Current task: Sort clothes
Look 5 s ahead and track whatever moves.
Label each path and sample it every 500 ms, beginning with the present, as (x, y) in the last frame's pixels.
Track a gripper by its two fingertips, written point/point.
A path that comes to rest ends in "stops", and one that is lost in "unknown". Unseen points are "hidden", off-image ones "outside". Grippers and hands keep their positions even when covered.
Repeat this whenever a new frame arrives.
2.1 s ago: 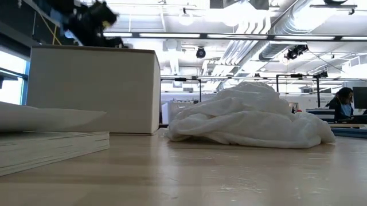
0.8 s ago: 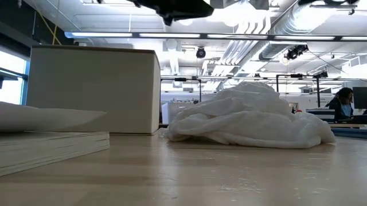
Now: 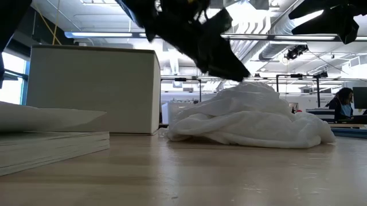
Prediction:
white cloth garment: (249, 119) (252, 124) (235, 117) (174, 29) (122, 14) (103, 19) (92, 24) (96, 45) (99, 66) hidden hidden
robot's left gripper: (242, 80)/(248, 76) (236, 147)/(242, 154) (232, 105)/(233, 106) outside outside outside outside (129, 9)/(130, 8) (136, 87)/(136, 86) (138, 82)/(139, 80) (131, 49)/(136, 43)

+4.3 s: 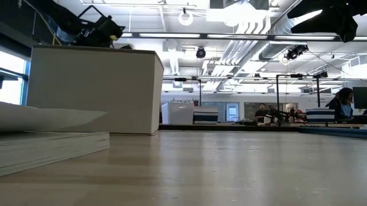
robot's left gripper: (138, 99)/(139, 98) (132, 61)/(136, 56) (134, 48)/(140, 46) (135, 98)/(138, 97) (128, 56)/(131, 55) (147, 77)/(150, 75) (142, 83)/(146, 82) (134, 14)/(135, 9) (104, 38)/(104, 37) (90, 91)/(90, 91) (103, 47)/(103, 47)
robot's right gripper: (286, 19)/(289, 31) (285, 22)/(288, 33) (285, 23)/(288, 35) (285, 23)/(288, 35) (285, 23)/(288, 34) (285, 23)/(288, 34) (285, 23)/(288, 34) (280, 15)/(282, 26) (284, 1)/(286, 11) (282, 7)/(283, 17) (282, 8)/(284, 18)

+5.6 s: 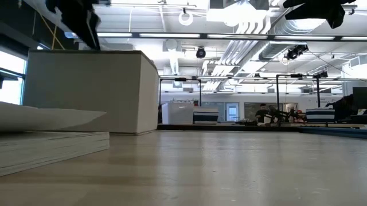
white cloth garment: (96, 77) (98, 77) (98, 77) (109, 77) (155, 77) (168, 78) (182, 78) (185, 78) (185, 78) (185, 78) (160, 78)
beige fabric storage box: (92, 92) (93, 93) (92, 92) (104, 92) (152, 92) (167, 92) (182, 93) (185, 93) (185, 93) (185, 93) (159, 93)
robot's left gripper: (100, 48)/(96, 47) (117, 76)/(117, 76) (118, 52)/(114, 51) (128, 84)/(128, 84) (198, 80)/(198, 80) (221, 68)/(220, 69) (178, 6)/(177, 1) (113, 6)/outside (113, 47)/(112, 44) (101, 41)/(101, 41) outside
robot's right gripper: (282, 8)/(283, 17) (282, 8)/(284, 18) (282, 8)/(284, 18) (282, 8)/(284, 18) (282, 8)/(284, 18) (282, 10)/(283, 19) outside/(289, 10) (320, 4)/(312, 17) (299, 56)/(299, 65) (271, 79)/(274, 85) (249, 93)/(252, 98)

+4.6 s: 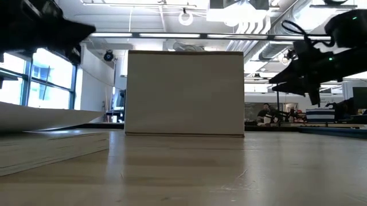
white cloth garment: (185, 78) (154, 78) (123, 77) (110, 77) stops
beige fabric storage box: (185, 93) (153, 93) (121, 92) (108, 92) stops
robot's left gripper: (97, 33)/(97, 33) outside outside outside (91, 20)/(91, 20) (102, 38)/(102, 38) (103, 45)/(103, 45) (101, 57)/(101, 57) (101, 56)/(101, 56) (88, 31)/(88, 31) (82, 12)/(82, 12)
robot's right gripper: (268, 82)/(271, 87) (239, 96)/(242, 101) (181, 110)/(184, 114) (197, 94)/(199, 97) (275, 31)/(270, 40) (303, 29)/(295, 38) (300, 41)/(293, 48) (290, 49)/(285, 54) (284, 53)/(281, 58) (286, 50)/(283, 55) (286, 51)/(283, 56)

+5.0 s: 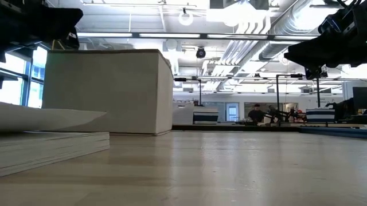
robot's left gripper: (82, 12)/(82, 12) (82, 13)/(82, 13) (88, 33)/(88, 33) stops

